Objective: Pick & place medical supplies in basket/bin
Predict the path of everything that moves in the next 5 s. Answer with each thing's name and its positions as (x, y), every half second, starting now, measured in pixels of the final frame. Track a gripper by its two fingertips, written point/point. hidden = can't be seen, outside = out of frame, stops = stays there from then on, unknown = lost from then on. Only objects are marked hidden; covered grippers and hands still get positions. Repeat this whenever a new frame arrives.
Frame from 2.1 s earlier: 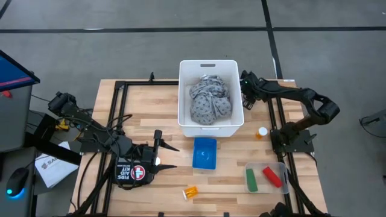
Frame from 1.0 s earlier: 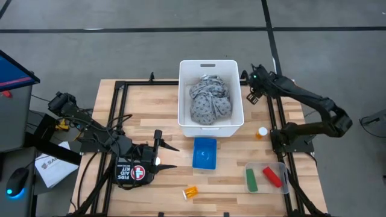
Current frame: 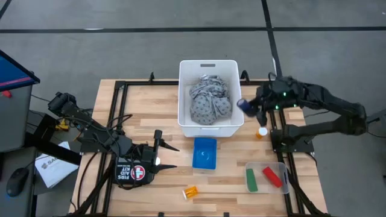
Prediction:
dark blue bandage roll: (247, 108) (248, 149) (257, 170) (266, 174) (264, 177) stops
robot's left gripper: (180, 152)/(177, 166) (180, 152)/(177, 166) (180, 153)/(178, 167) (181, 154)/(179, 168) (181, 154)/(179, 169) (181, 154)/(179, 169) (181, 154)/(179, 169) (177, 161)/(174, 176) (167, 146)/(168, 162) (154, 150)/(157, 164) (154, 155)/(156, 169)
robot's right gripper: (242, 111)/(243, 106) (245, 154)/(245, 149) (257, 175)/(260, 170) (264, 178)/(269, 174) (259, 180)/(265, 178) (260, 181)/(268, 176) (254, 181)/(263, 176) (246, 191)/(250, 182) (242, 197)/(244, 186) stops

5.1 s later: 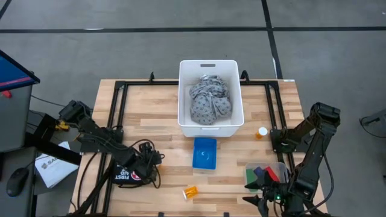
orange pill bottle with white cap: (157, 163) hidden hidden hidden (174, 162) (186, 159) (196, 155) (204, 151) (202, 151) hidden hidden
robot's left gripper: (155, 155)/(158, 169) (157, 154)/(160, 165) (158, 156)/(160, 165) (161, 157)/(163, 166) (173, 156)/(174, 164) (187, 151)/(187, 161) (198, 151)/(198, 160) (207, 146)/(207, 154) (204, 144)/(204, 152) (202, 143)/(202, 151) (203, 141)/(203, 152)

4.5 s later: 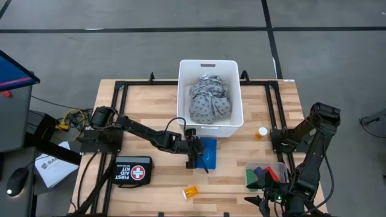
robot's left gripper: (202, 143)/(202, 151) (203, 141)/(203, 152) (203, 145)/(203, 156) (196, 162)/(193, 174) (176, 185)/(176, 198) (179, 188)/(180, 204) (177, 185)/(181, 201) (178, 187)/(180, 204) (185, 185)/(187, 202) (187, 185)/(189, 199) (186, 185)/(187, 195)

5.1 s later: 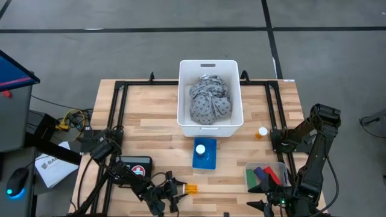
orange pill bottle with white cap: (190, 189) (187, 184) (187, 172) (188, 170) (188, 170) (188, 171) (188, 172) (190, 177) (196, 182) (203, 171) (209, 164)
robot's left gripper: (186, 185)/(187, 194) (184, 181)/(185, 192) (181, 175)/(182, 185) (182, 162)/(183, 177) (184, 162)/(184, 176) (184, 165)/(184, 177) (184, 168)/(183, 176) (186, 173)/(185, 181) (192, 178)/(190, 187) (199, 167)/(197, 175) (210, 162)/(207, 168)

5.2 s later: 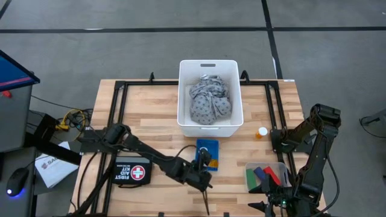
orange pill bottle with white cap: (211, 163) (208, 160) (204, 159) stops
robot's left gripper: (210, 160)/(206, 166) (207, 156)/(203, 162) (201, 155)/(197, 161) (201, 152)/(196, 161) (192, 145)/(190, 156) (177, 150)/(178, 163) (161, 140)/(162, 157) (156, 141)/(156, 158) (156, 144)/(155, 161) stops
robot's right gripper: (248, 205)/(249, 193) (248, 205)/(249, 193) (248, 205)/(249, 193) (248, 205)/(249, 193) (248, 199)/(249, 187) (245, 164)/(252, 156) (251, 142)/(258, 133) (260, 132)/(268, 125) (257, 129)/(265, 124) stops

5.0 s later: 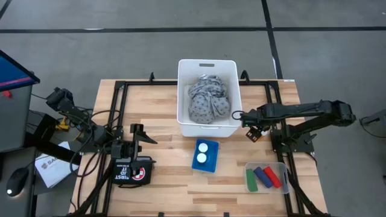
robot's left gripper: (157, 144)/(156, 162) (157, 144)/(156, 162) (157, 144)/(156, 162) (147, 135)/(147, 153) (144, 117)/(148, 134) (147, 103)/(153, 119) (149, 98)/(156, 113) (150, 94)/(157, 109) stops
robot's right gripper: (257, 132)/(264, 124) (257, 131)/(264, 125) (257, 128)/(267, 128) (255, 126)/(265, 129) (257, 125)/(266, 131) (257, 127)/(266, 133) (251, 128)/(259, 136) (249, 129)/(256, 134) (252, 129)/(258, 134) stops

